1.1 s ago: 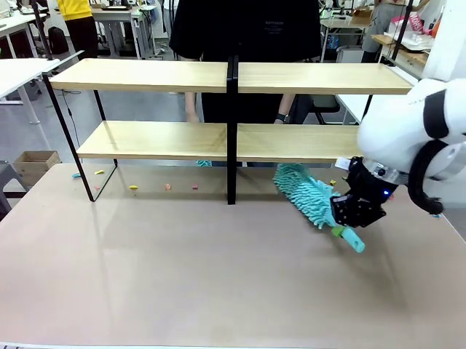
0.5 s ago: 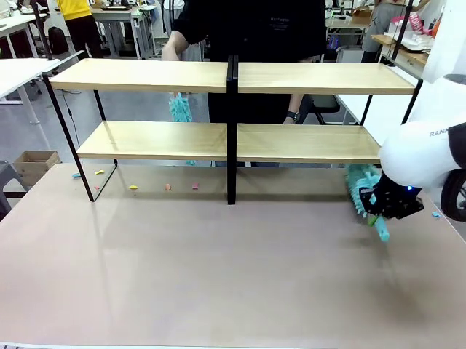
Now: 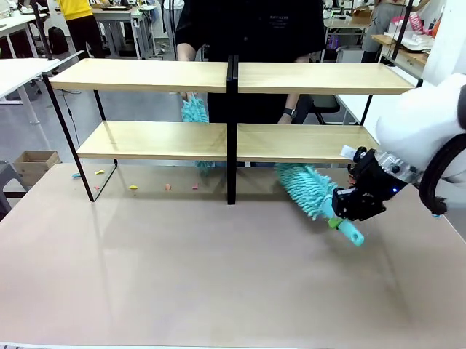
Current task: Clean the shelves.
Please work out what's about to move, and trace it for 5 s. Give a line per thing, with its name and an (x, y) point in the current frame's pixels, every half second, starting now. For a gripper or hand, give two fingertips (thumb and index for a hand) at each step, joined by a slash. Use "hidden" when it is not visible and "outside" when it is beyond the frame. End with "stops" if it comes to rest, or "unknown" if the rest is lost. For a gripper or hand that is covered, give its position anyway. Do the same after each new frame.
turquoise chenille duster: (315, 199) (320, 223) (342, 241) (411, 217) (424, 142) (427, 106) (424, 111) (424, 111) (424, 111) (424, 111) (402, 161)
turquoise chenille duster: (197, 129) (201, 153) (159, 156) (127, 156) (120, 149) (151, 143) (140, 152) (153, 140) (182, 137) (196, 145) hidden
yellow paper scrap: (133, 187) (133, 187) (127, 187) hidden (105, 186) (105, 186) hidden (87, 180) stops
orange-red paper scrap: (168, 187) (168, 187) hidden hidden hidden hidden (129, 196) (120, 196) stops
pink paper scrap: (195, 186) (191, 188) hidden hidden (114, 182) (116, 183) (113, 181) stops
hand on the left: (193, 95)/(187, 101) (202, 120)/(196, 123) (179, 121)/(171, 124) (160, 121)/(151, 124) (159, 121)/(150, 122) (177, 119)/(168, 119) (169, 121)/(160, 123) (177, 117)/(168, 116) (191, 121)/(184, 122) (196, 133)/(191, 138) (193, 152)/(190, 159)
hand on the right: (276, 132)/(278, 141) (277, 130)/(280, 140) (277, 130)/(280, 140) (277, 130)/(280, 140) (277, 130)/(280, 140) (277, 131)/(280, 140) (278, 131)/(281, 140) (278, 132)/(281, 142) (275, 134)/(278, 143) (272, 136)/(275, 145) (273, 152)/(275, 161)
robot's left gripper: outside outside outside outside outside outside outside outside outside outside (5, 43)/outside
robot's right gripper: (336, 227)/(332, 226) (355, 255)/(352, 254) (397, 272)/(395, 270) outside outside outside outside outside outside outside outside

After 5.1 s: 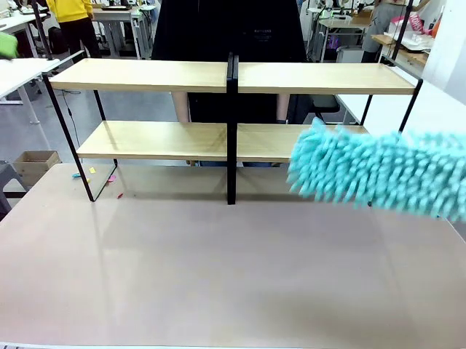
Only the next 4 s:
turquoise chenille duster: (397, 173) (396, 228) (401, 227) (396, 222) (383, 250) (379, 262) (379, 267) stops
turquoise chenille duster: hidden hidden (201, 146) (211, 146) (216, 146) stops
hand on the left: (191, 156)/(189, 164) (195, 157)/(193, 165) (199, 140)/(195, 147) (211, 133)/(206, 140) (216, 132)/(211, 139) stops
hand on the right: (273, 156)/(275, 165) (277, 158)/(280, 166) (277, 143)/(280, 152) (286, 137)/(289, 146) (286, 135)/(289, 145) stops
robot's left gripper: (15, 51)/(14, 56) (14, 164)/(23, 182) outside/(7, 221) stops

